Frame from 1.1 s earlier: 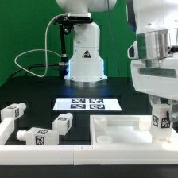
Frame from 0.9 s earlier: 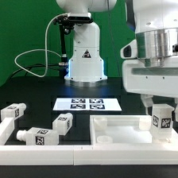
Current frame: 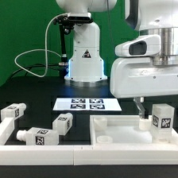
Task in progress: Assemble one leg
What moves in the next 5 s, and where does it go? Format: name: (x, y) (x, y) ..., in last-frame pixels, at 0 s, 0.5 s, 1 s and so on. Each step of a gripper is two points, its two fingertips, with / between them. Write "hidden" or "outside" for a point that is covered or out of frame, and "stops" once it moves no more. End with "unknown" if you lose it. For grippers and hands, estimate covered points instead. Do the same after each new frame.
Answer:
gripper: (147, 118)/outside (155, 118)/(170, 118) (156, 117)/(166, 120) (155, 116)/(168, 120) (147, 115)/outside (151, 116)/outside (156, 116)/(171, 117) (158, 116)/(165, 119) (155, 115)/(173, 120) (147, 116)/outside (146, 122)/(175, 122)

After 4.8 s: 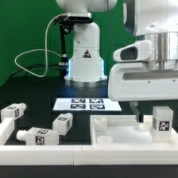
gripper: (144, 122)/(176, 121) (153, 122)/(168, 122) (154, 121)/(166, 124) (162, 121)/(164, 125) (156, 118)/(176, 125) (150, 120)/outside (155, 122)/(174, 123) (156, 122)/(169, 124) (158, 120)/(164, 124) (162, 120)/(162, 124) (162, 120)/(159, 124)

